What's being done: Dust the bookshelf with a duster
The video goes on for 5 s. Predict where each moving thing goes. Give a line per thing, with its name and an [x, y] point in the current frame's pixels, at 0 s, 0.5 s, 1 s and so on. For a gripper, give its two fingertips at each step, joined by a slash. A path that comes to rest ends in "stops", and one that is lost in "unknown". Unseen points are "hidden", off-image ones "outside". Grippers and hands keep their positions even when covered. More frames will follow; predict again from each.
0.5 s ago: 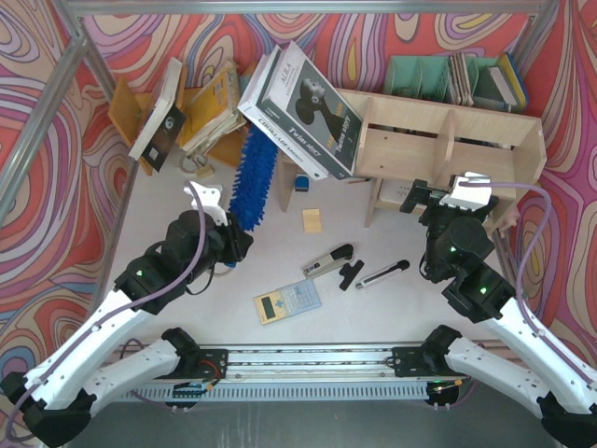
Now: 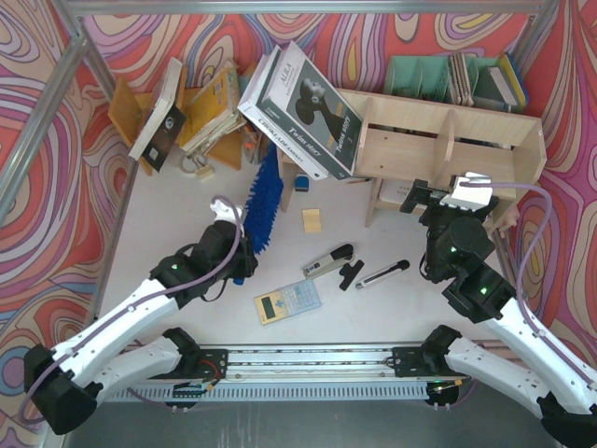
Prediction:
blue fluffy duster: [262, 205] [249, 186] [236, 168] [209, 127] [189, 90] [297, 96] [389, 103] [440, 113] [447, 128] [454, 167] [448, 200]
robot's left gripper: [249, 261]/[257, 262] [254, 272]/[262, 272] [226, 233]/[236, 233] [202, 212]/[213, 212] [190, 200]/[200, 203] [247, 173]/[256, 178] [316, 190]/[325, 198] [339, 209]/[347, 219] [342, 221]/[349, 231] [298, 205]/[332, 236] [237, 198]/[279, 214]
robot's right gripper: [419, 180]/[461, 189] [419, 180]/[462, 189] [420, 177]/[462, 186] [421, 174]/[463, 182] [415, 167]/[456, 174] [400, 144]/[435, 143] [365, 136]/[397, 124] [393, 117]/[420, 115] [408, 121]/[416, 125] [429, 154]/[431, 158] [436, 184]/[437, 189]

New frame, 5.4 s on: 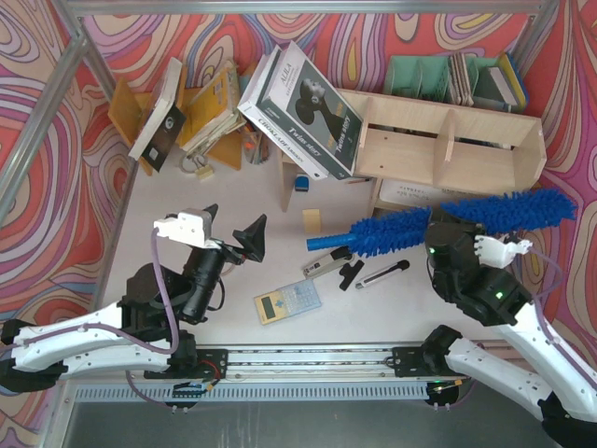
blue fluffy duster: [441, 224] [406, 257] [386, 259] [375, 264] stops
robot's left gripper: [222, 204]/[263, 214] [210, 214]/[251, 219] [212, 217]/[252, 221] [208, 218]/[248, 220] [203, 213]/[244, 209] [198, 215]/[233, 207] [164, 236]/[195, 226] [169, 228]/[201, 222] stops
robot's right gripper: [434, 208]/[434, 213] [402, 245]/[402, 250] [385, 252]/[385, 261] [383, 241]/[383, 268] [392, 225]/[405, 252] [375, 216]/[409, 222] [383, 222]/[416, 225] [387, 223]/[418, 226] [390, 217]/[420, 218] [385, 219]/[414, 217] [386, 218]/[415, 216]

